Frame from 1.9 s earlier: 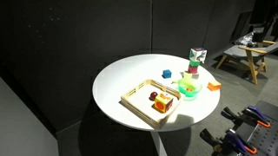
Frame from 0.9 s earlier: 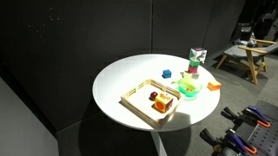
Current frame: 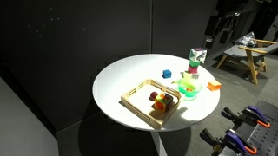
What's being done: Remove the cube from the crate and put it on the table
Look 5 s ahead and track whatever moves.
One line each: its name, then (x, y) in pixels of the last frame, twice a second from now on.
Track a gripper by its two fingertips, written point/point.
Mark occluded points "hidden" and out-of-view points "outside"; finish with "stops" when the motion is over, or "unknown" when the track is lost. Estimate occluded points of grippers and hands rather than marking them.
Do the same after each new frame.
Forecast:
gripper: (222, 44)/(210, 49) (207, 53)/(196, 58) (200, 61)/(191, 68) (194, 65)/(186, 73) (193, 66)/(185, 73) (191, 67)/(183, 74) (184, 71)/(175, 78) (181, 77)/(172, 84) (176, 81)/(167, 88) (174, 85)/(165, 92) (173, 89)/(165, 96)

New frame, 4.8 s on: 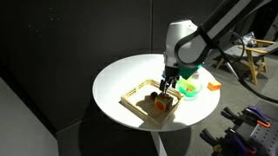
multicolored soft cube: (164, 103) (164, 103) (164, 103) (164, 103) (164, 103) (164, 102) (165, 98) (167, 89) (171, 75) (177, 69) (182, 64)
gripper: (173, 87)/(165, 95) (173, 90)/(164, 97) (171, 92)/(162, 99) (170, 93)/(161, 100) (168, 95)/(162, 101) (167, 97)/(163, 100) (168, 92)/(164, 95) (170, 83)/(167, 86) (175, 70)/(171, 72) (181, 62)/(177, 64) (187, 60)/(183, 61)

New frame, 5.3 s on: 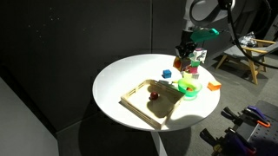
multicolored soft cube: (182, 64) (179, 64) (177, 67) (176, 70) (175, 74) (169, 80) stops
gripper: (186, 60)/(182, 61) (182, 60)/(178, 61) (180, 63)/(176, 64) (179, 67)/(176, 68) (180, 68)/(175, 70) (181, 66)/(171, 69) (179, 64)/(169, 68) (182, 63)/(172, 67) (190, 60)/(180, 65) (195, 59)/(186, 64) (200, 55)/(192, 60)

